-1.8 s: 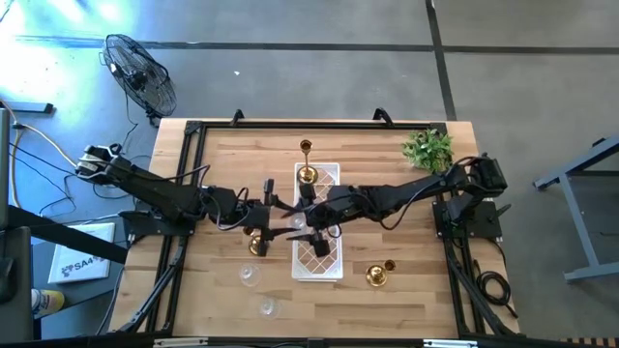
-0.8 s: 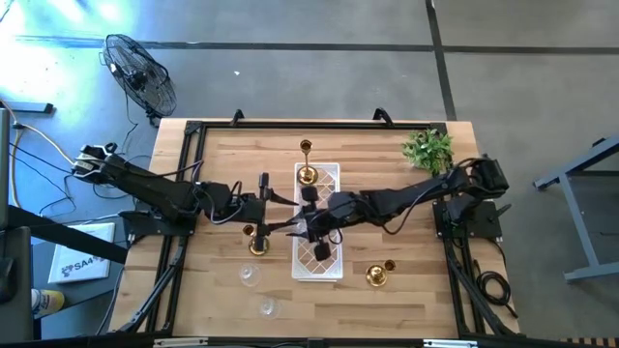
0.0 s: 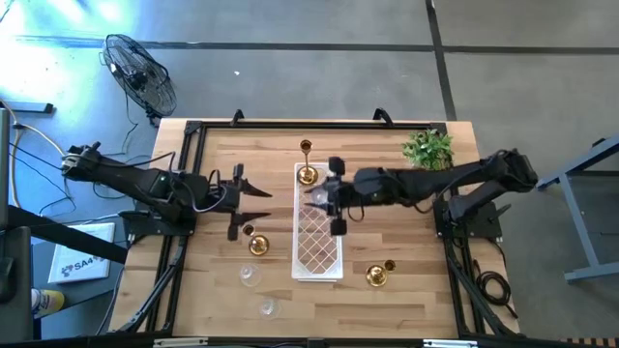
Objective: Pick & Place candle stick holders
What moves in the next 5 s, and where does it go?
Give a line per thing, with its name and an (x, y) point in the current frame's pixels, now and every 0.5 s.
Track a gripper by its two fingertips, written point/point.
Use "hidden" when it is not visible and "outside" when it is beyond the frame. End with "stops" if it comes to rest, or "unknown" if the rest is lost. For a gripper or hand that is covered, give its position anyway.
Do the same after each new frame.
clear glass candle holder: (319, 196) (318, 182) (322, 189) (324, 181) stops
robot's right gripper: (305, 201)/(305, 193) (305, 191)/(304, 183) (307, 197)/(307, 190) (309, 188)/(309, 181) (310, 188)/(310, 181) (312, 188)/(312, 181) (312, 189)/(312, 182) (311, 186)/(310, 179) stops

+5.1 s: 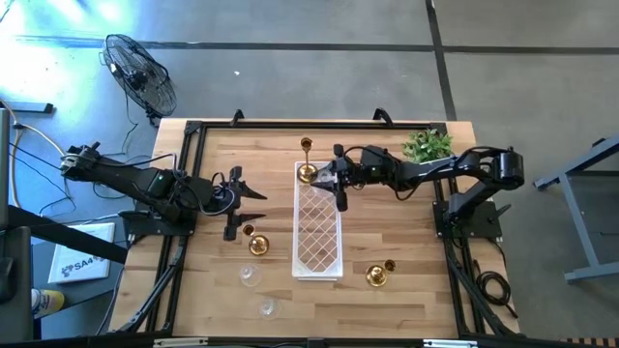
robot's left gripper: (267, 199)/(266, 214) (267, 199)/(266, 214) (267, 199)/(266, 214) (267, 199)/(266, 215) (267, 199)/(266, 215) (262, 197)/(260, 213) (246, 209)/(242, 224) (239, 224)/(233, 239) (240, 234)/(235, 248) (250, 237)/(247, 251) (254, 235)/(253, 249)
robot's right gripper: (310, 184)/(310, 177) (310, 188)/(310, 181) (310, 192)/(309, 176) (312, 192)/(311, 175) (319, 195)/(317, 176) (331, 231)/(324, 211) (337, 254)/(329, 233) stops

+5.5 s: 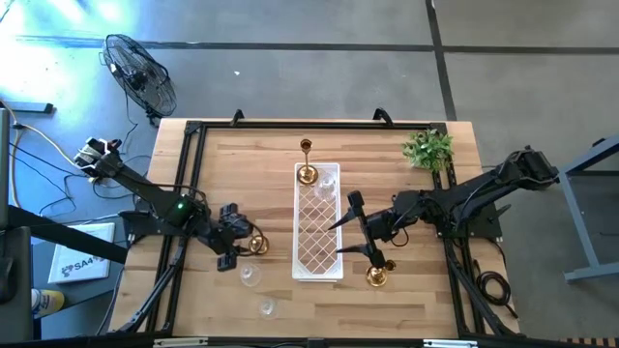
brass candlestick holder: (255, 241) (255, 241) (255, 241) (255, 240) (253, 223) (269, 237) stops
robot's left gripper: (250, 236)/(249, 249) (250, 229)/(251, 243) (255, 222)/(256, 236) (255, 226)/(255, 234) (257, 225)/(257, 227) (260, 221)/(260, 221) (257, 226)/(257, 226) (249, 228)/(249, 230) (251, 217)/(253, 232) (258, 220)/(258, 237) (265, 223)/(267, 241)

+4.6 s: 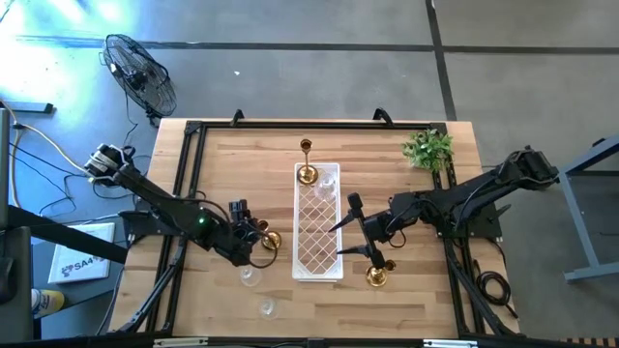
brass candlestick holder: (269, 237) (269, 237) (269, 237) (266, 230) (264, 222) (263, 213) (263, 205) (272, 204) (286, 221) (303, 189) (306, 200)
robot's left gripper: (259, 220)/(259, 238) (265, 223)/(267, 241) (270, 220)/(272, 238) (271, 221)/(273, 232) (273, 225)/(273, 226) (272, 219)/(272, 219) (270, 204)/(270, 204) (272, 198)/(272, 199) (284, 217)/(284, 218) (303, 181)/(303, 181) (307, 189)/(307, 190)

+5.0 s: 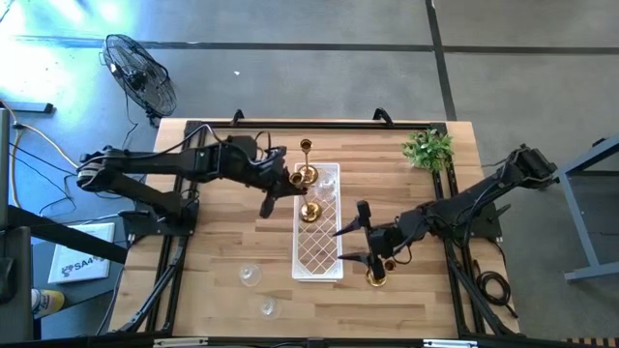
robot's left gripper: (307, 189)/(307, 190) (307, 189)/(307, 190) (306, 187)/(306, 188) (309, 188)/(309, 189) (307, 188)/(307, 193) (306, 188)/(305, 195) (300, 184)/(299, 191) (274, 194)/(273, 200) (252, 213)/(252, 218) (250, 224)/(249, 230) (255, 211)/(254, 228)

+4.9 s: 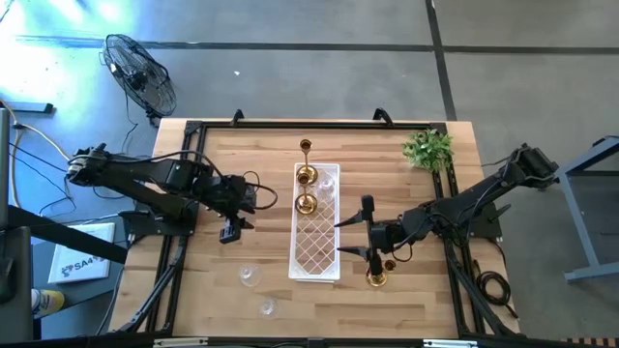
robot's left gripper: (255, 213)/(254, 227) (250, 208)/(253, 229) (238, 236)/(234, 260) (239, 255)/(232, 280) (246, 265)/(239, 290) (244, 270)/(236, 295) (246, 273)/(237, 297) (250, 270)/(242, 294) (250, 271)/(245, 290) (250, 277)/(249, 279) (248, 273)/(248, 274)

